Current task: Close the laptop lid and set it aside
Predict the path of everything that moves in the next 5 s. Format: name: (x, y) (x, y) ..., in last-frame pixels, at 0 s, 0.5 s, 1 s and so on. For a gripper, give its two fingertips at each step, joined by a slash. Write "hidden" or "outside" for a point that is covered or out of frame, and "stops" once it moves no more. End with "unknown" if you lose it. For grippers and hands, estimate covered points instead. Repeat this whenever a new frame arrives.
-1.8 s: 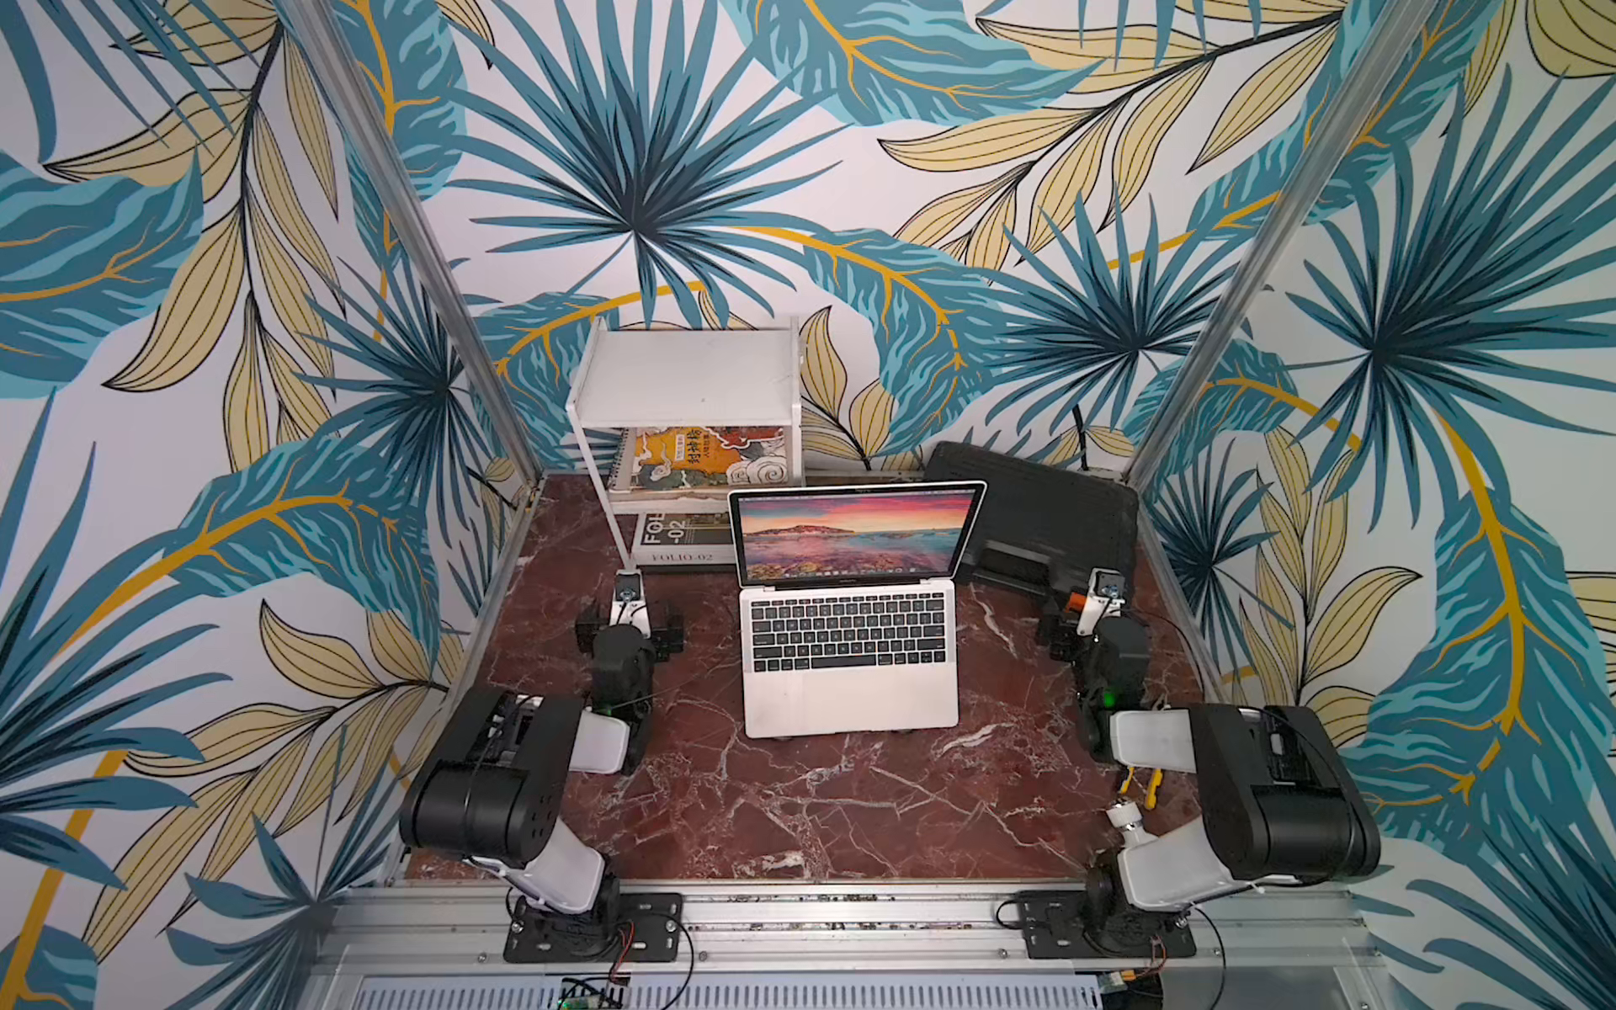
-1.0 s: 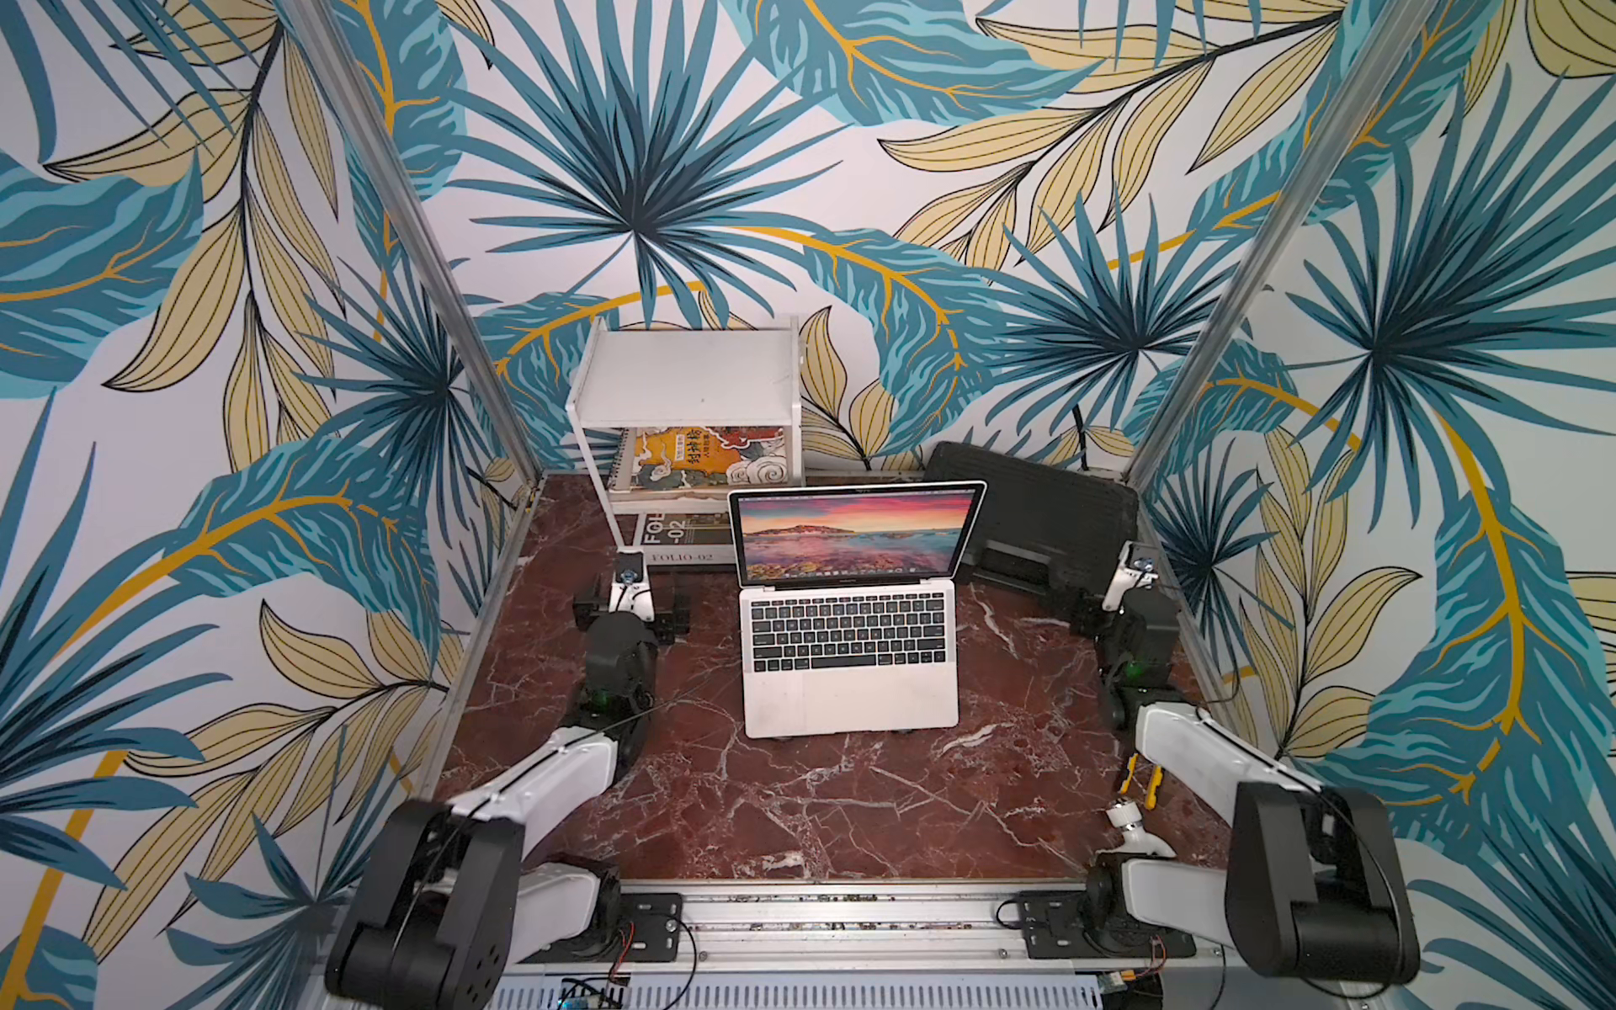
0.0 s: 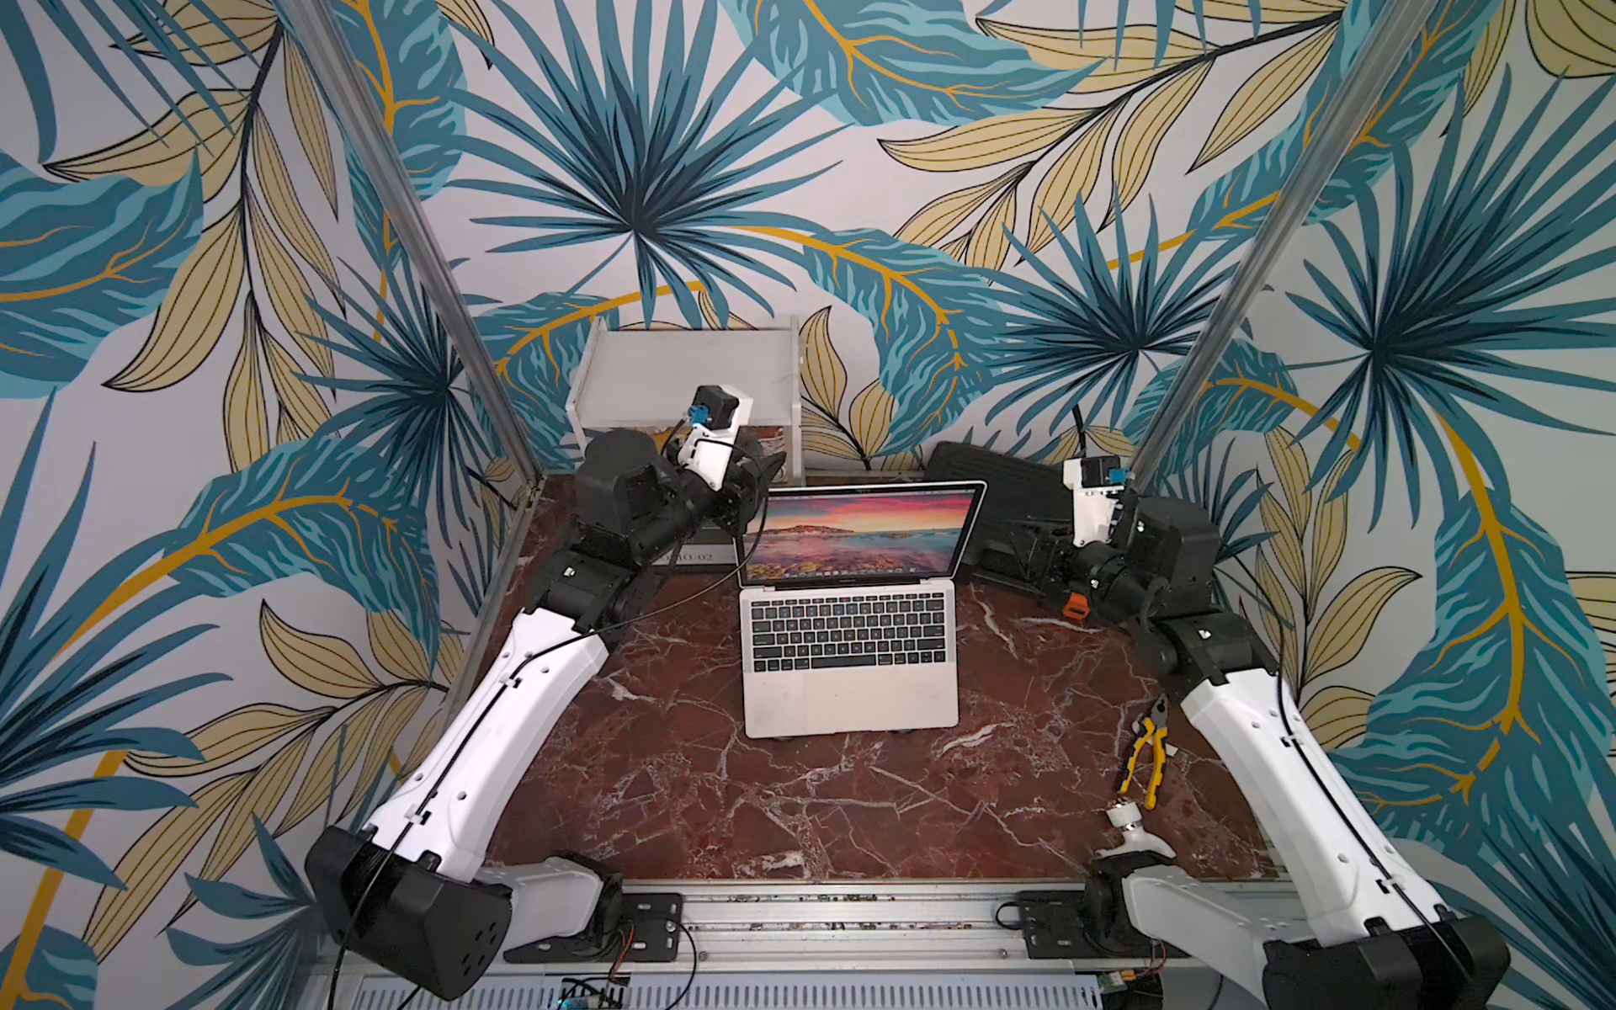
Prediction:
silver laptop: (851, 609) (851, 609) (851, 609) (852, 614) (853, 628) (853, 633) (853, 634) (853, 636) (853, 644) stops
robot's left gripper: (758, 439)/(784, 457) (828, 440)/(831, 442) (837, 447)/(839, 449) (855, 469)/(856, 471) (855, 498)/(857, 500) (866, 512)/(868, 514) (868, 524)/(872, 529) (871, 484)/(872, 486) (877, 541)/(878, 543) (884, 576)/(885, 577) (894, 607)/(895, 609)
robot's right gripper: (1004, 526)/(1025, 524) (989, 612)/(989, 612) (944, 640)/(945, 640) (940, 627)/(941, 626) (942, 624)/(943, 624) (950, 620)/(950, 620) (957, 625)/(957, 625) (957, 627)/(958, 627) (954, 630)/(955, 630) (965, 643)/(965, 643) (1075, 654)/(1076, 654)

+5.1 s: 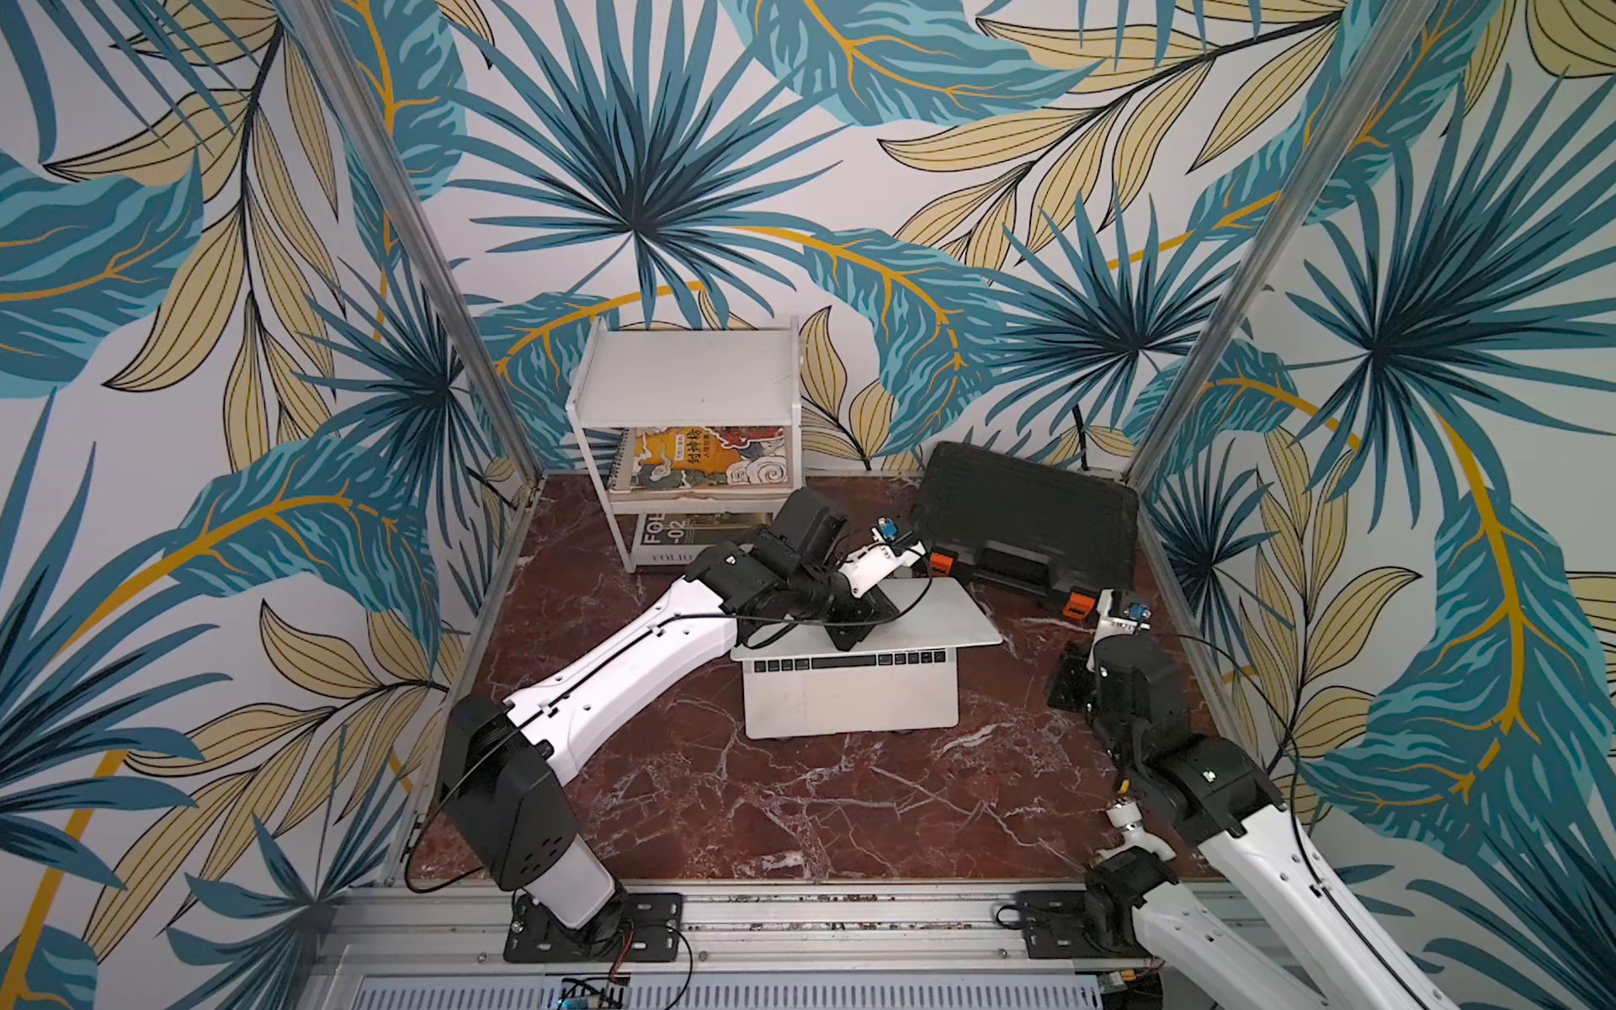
robot's left gripper: (896, 615)/(897, 616) (896, 643)/(897, 645) (890, 649)/(891, 650) (882, 649)/(884, 650) (876, 662)/(878, 663) (872, 670)/(874, 671) (822, 600)/(865, 642) (698, 616)/(738, 624) (726, 629)/(747, 627) (730, 627)/(750, 631) (741, 640)/(762, 645)
robot's right gripper: (1069, 647)/(1070, 647) (1057, 610)/(1058, 610) (999, 605)/(1000, 605) (958, 613)/(958, 613) (941, 614)/(941, 614) (947, 642)/(948, 642) (970, 619)/(1007, 620) (970, 618)/(987, 630) (963, 615)/(978, 624) (949, 621)/(964, 626) (940, 625)/(953, 630)

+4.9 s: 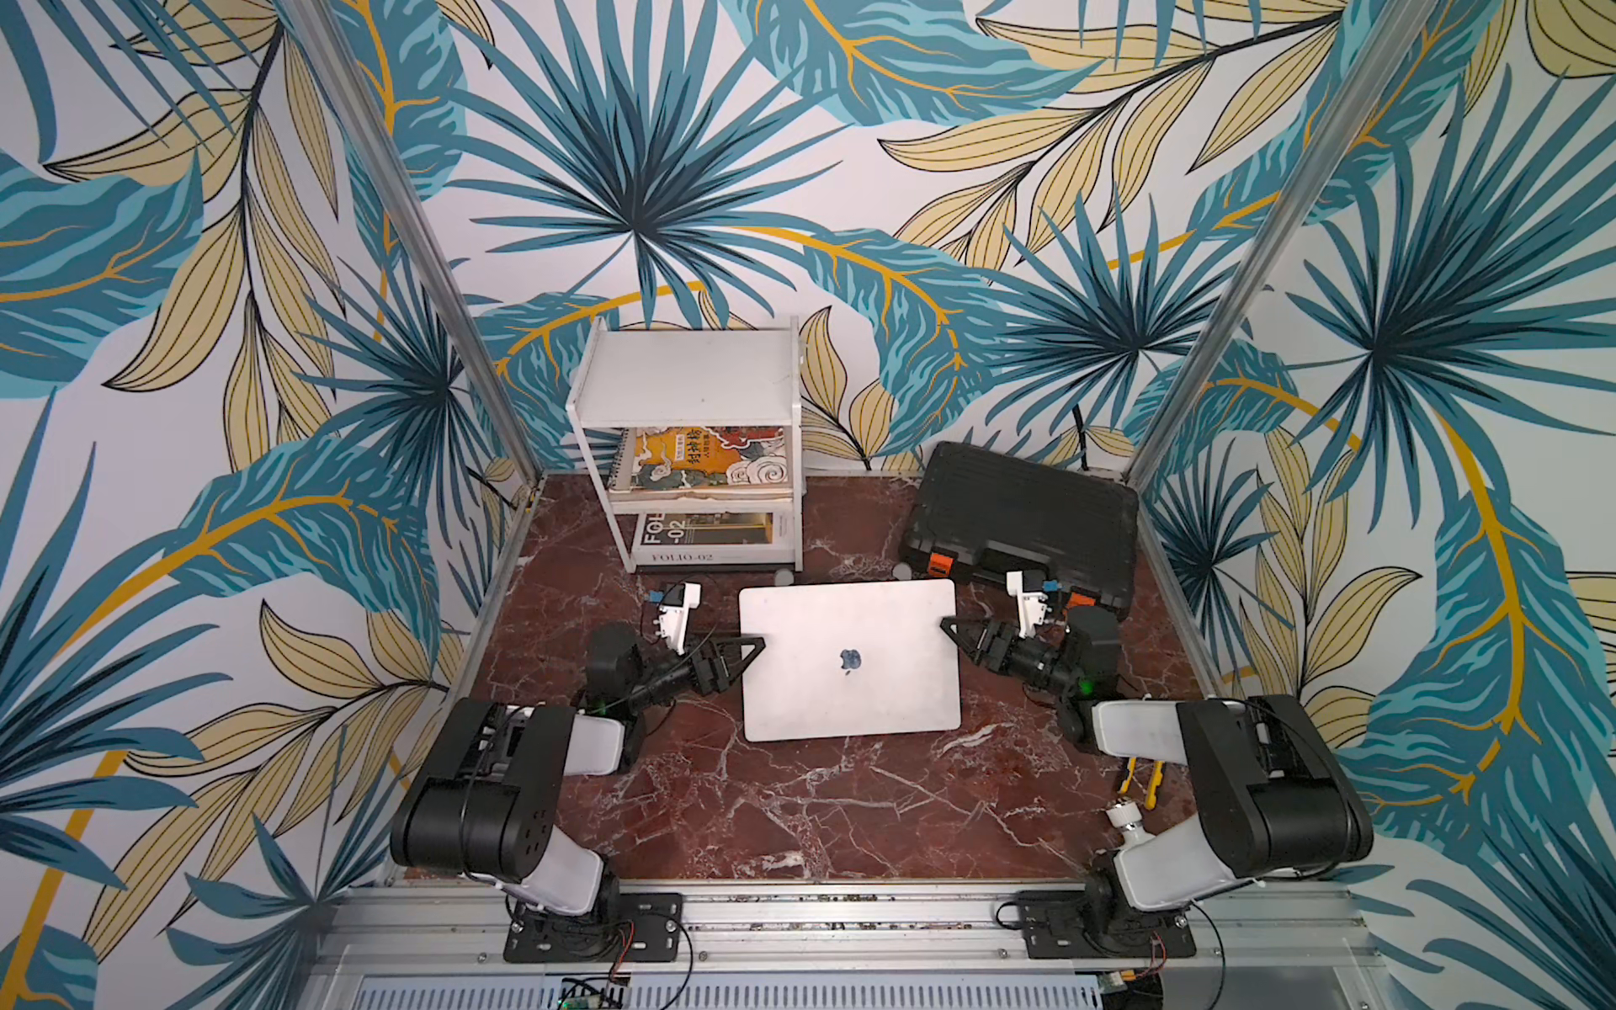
silver laptop: (851, 659) (851, 659) (851, 659) (856, 659) (853, 656) (853, 656) (853, 654) (853, 642) (853, 631) (848, 591) (833, 508)
robot's left gripper: (740, 636)/(762, 643) (747, 648)/(762, 649) (750, 647)/(758, 649) (756, 649)/(760, 651) (753, 648)/(758, 649) (752, 648)/(757, 648) (751, 647)/(756, 648) (748, 646)/(753, 646) (742, 625)/(748, 625) (736, 609)/(743, 608) (719, 530)/(727, 530)
robot's right gripper: (943, 623)/(957, 627) (936, 623)/(945, 626) (935, 624)/(943, 627) (935, 623)/(944, 626) (937, 622)/(942, 624) (938, 621)/(942, 622) (941, 620)/(944, 621) (945, 618)/(948, 619) (951, 601)/(955, 602) (953, 581)/(957, 583) (966, 500)/(969, 501)

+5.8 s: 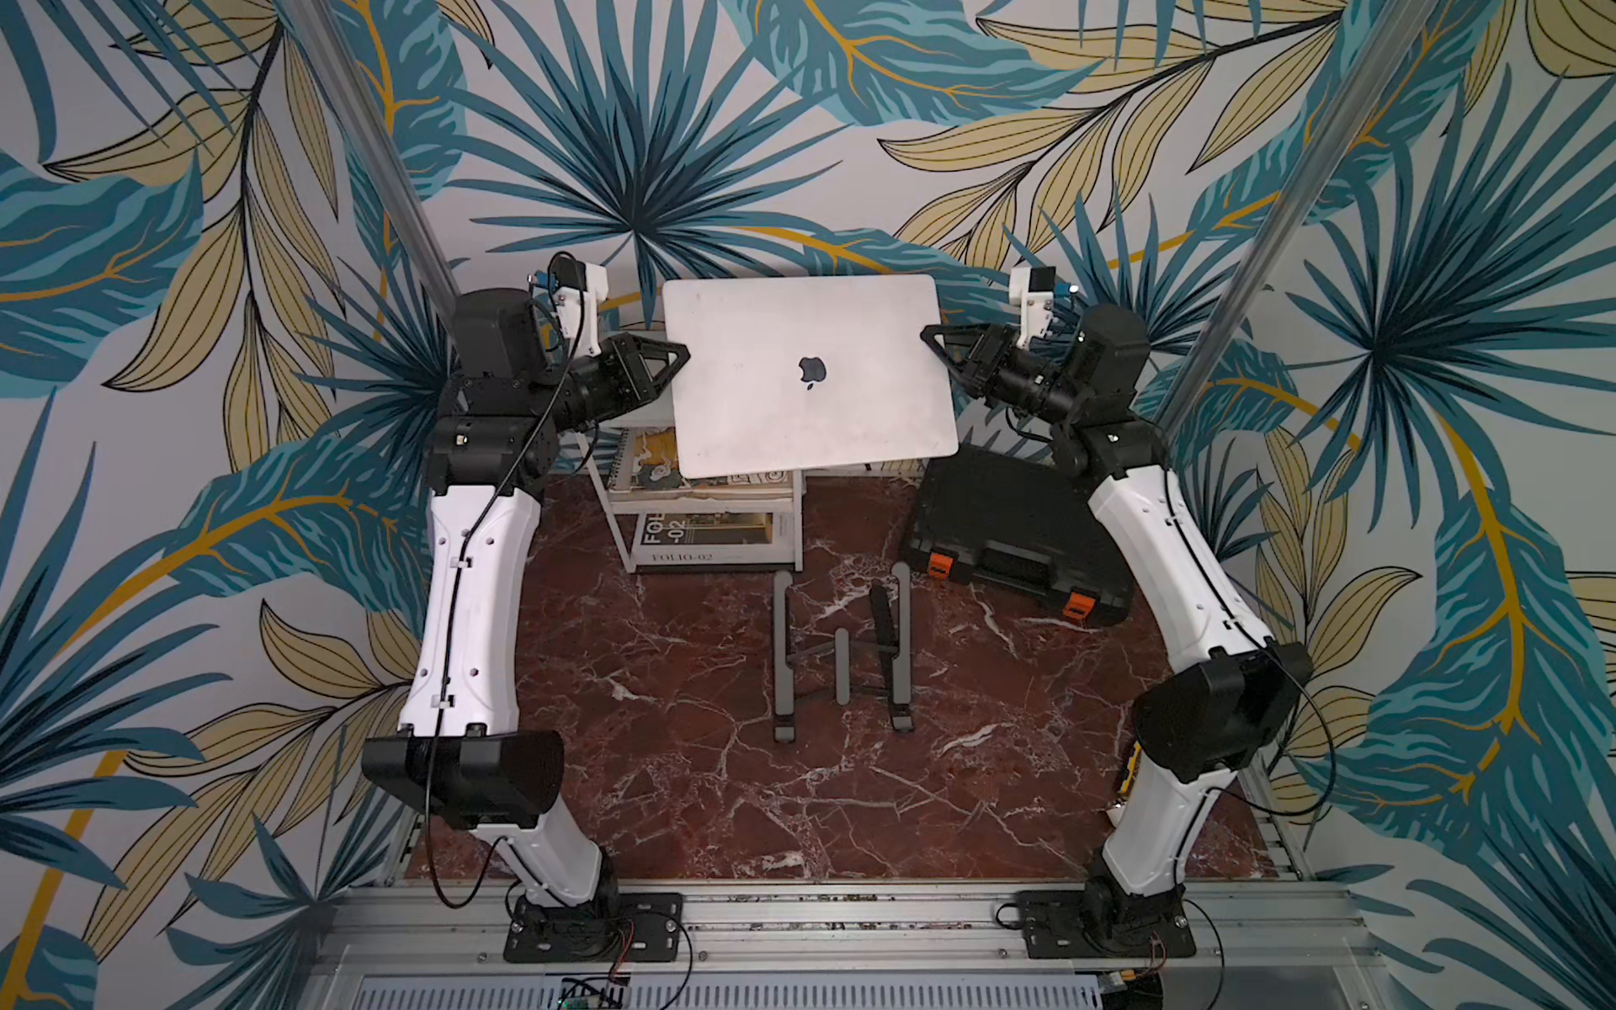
silver laptop: (811, 376) (787, 356) (763, 336) (759, 341) (755, 346) (752, 352) (752, 356) stops
robot's left gripper: (680, 357)/(688, 353) (666, 315)/(672, 310) (654, 315)/(659, 310) (644, 325)/(657, 314) (631, 312)/(655, 296) (584, 293)/(618, 280) (620, 288)/(687, 330) (645, 365)/(706, 405) (731, 381)/(777, 448) (764, 388)/(790, 442) (761, 355)/(790, 412)
robot's right gripper: (924, 332)/(926, 338) (888, 298)/(891, 304) (871, 302)/(874, 308) (862, 301)/(865, 307) (858, 305)/(860, 310) (859, 311)/(861, 317) (859, 322)/(861, 328) (860, 337)/(863, 344) stops

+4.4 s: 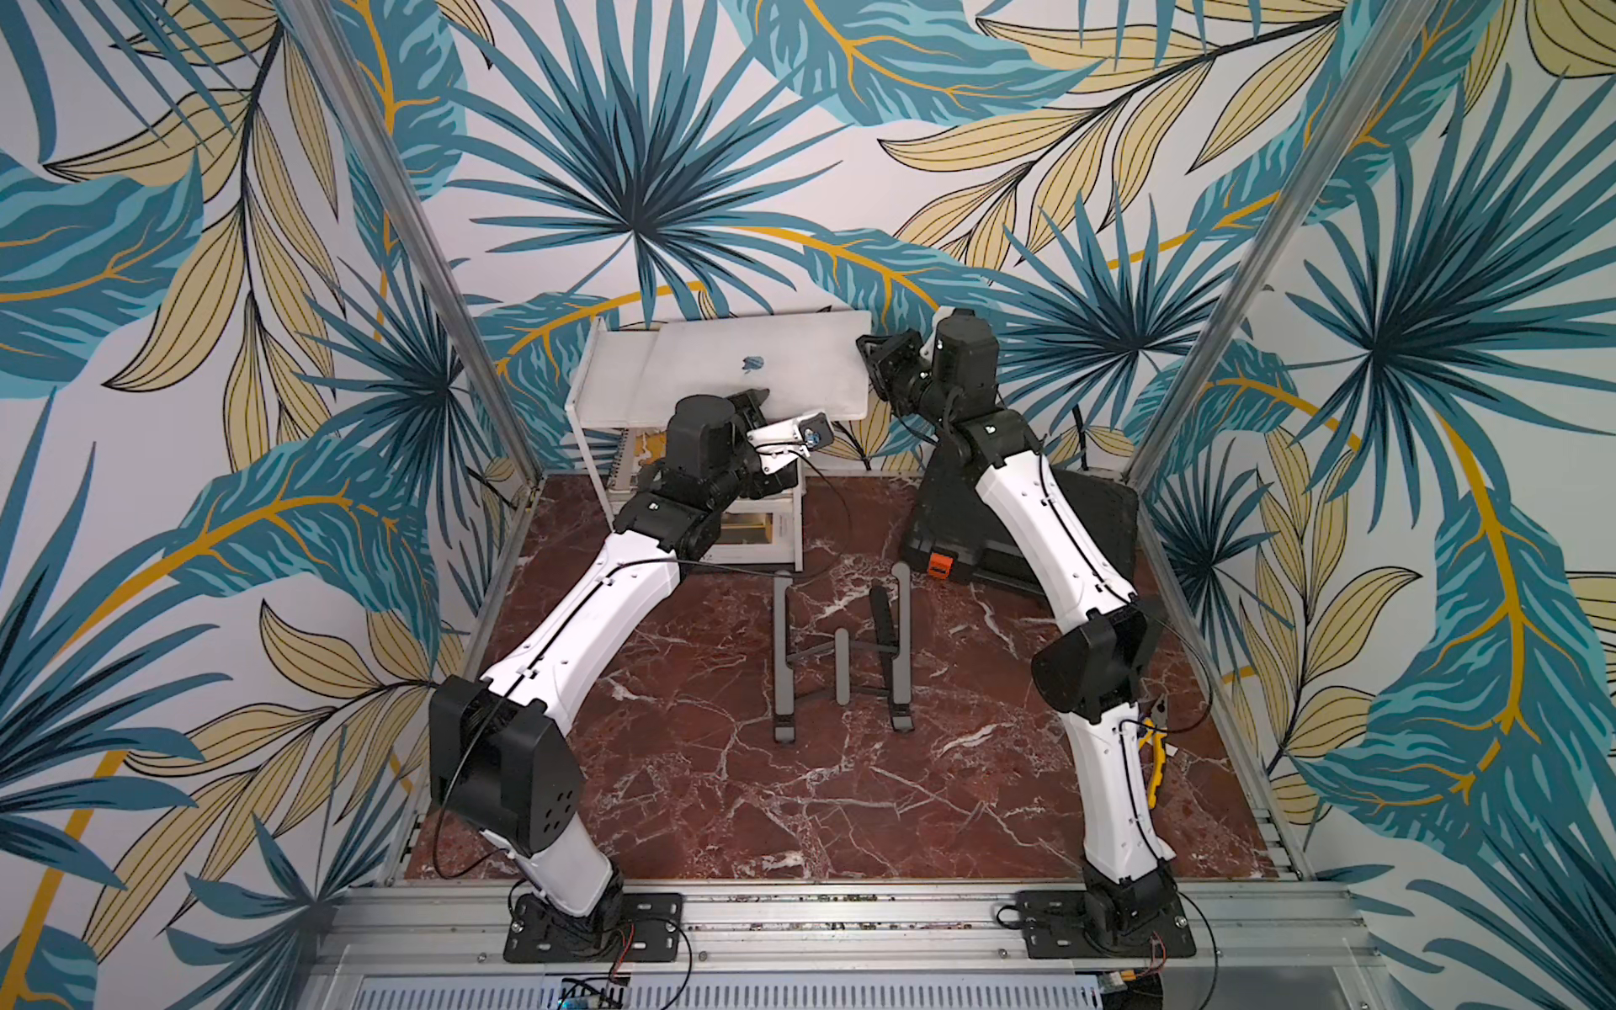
silver laptop: (752, 369) (750, 369) (750, 369) (749, 369) (745, 371) (740, 376) (740, 376) (736, 372) (729, 368) (714, 363) (700, 360)
robot's left gripper: (764, 392)/(791, 448) (760, 365)/(789, 421) (768, 355)/(796, 415) (782, 392)/(804, 447) (788, 388)/(802, 425) (785, 394)/(794, 421) (784, 396)/(788, 412) (779, 382)/(783, 395) (773, 379)/(776, 390) (752, 371)/(756, 383) (735, 369)/(739, 380)
robot's right gripper: (860, 340)/(862, 347) (856, 340)/(859, 347) (855, 339)/(857, 346) (856, 339)/(858, 346) (854, 341)/(856, 348) (848, 343)/(850, 350) (849, 343)/(850, 350) (848, 333)/(852, 354) (850, 339)/(855, 361) (858, 358)/(864, 379) (859, 360)/(866, 381)

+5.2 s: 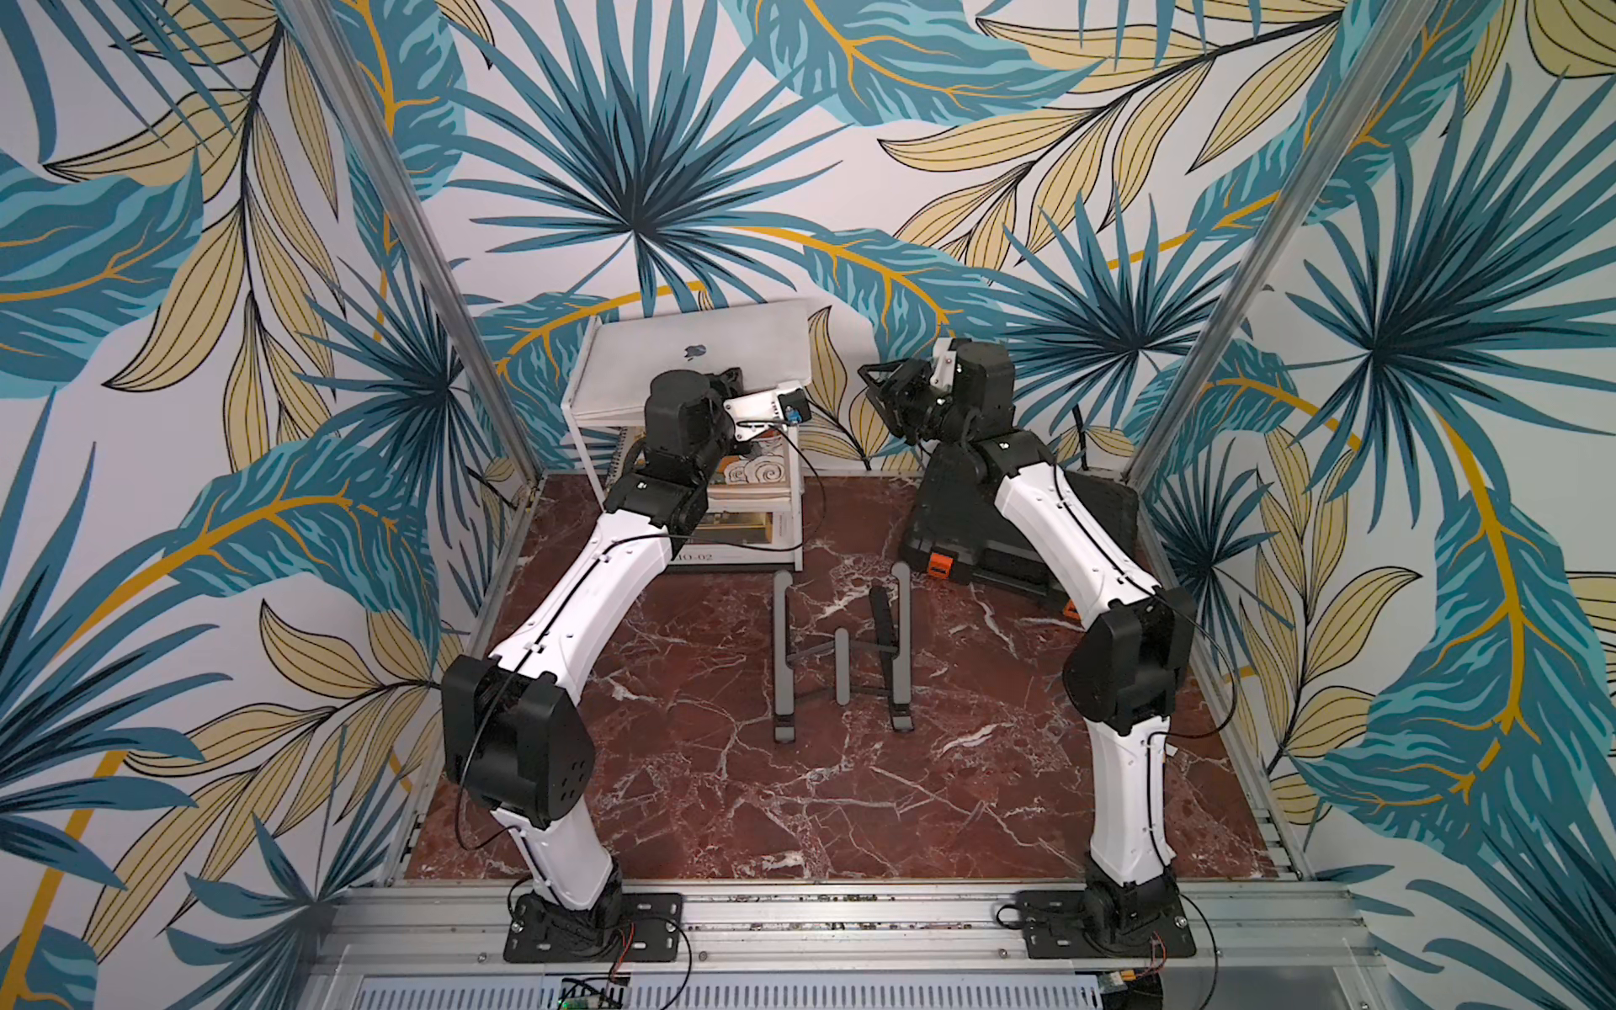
robot's left gripper: (731, 371)/(735, 381) (727, 371)/(733, 385) (688, 350)/(713, 397) (663, 361)/(708, 424) (650, 379)/(717, 438) (605, 416)/(694, 453) (573, 513)/(660, 529) (557, 611)/(633, 609) (572, 617)/(641, 615) (573, 604)/(642, 602) (589, 605)/(657, 603)
robot's right gripper: (862, 368)/(869, 389) (871, 379)/(879, 400) (871, 381)/(878, 402) (877, 384)/(885, 406) (901, 386)/(922, 418) (967, 438)/(1023, 458) (1026, 550)/(1098, 560) (1065, 611)/(1137, 630) (1101, 627)/(1169, 656) (1067, 607)/(1132, 623) (1051, 601)/(1115, 610)

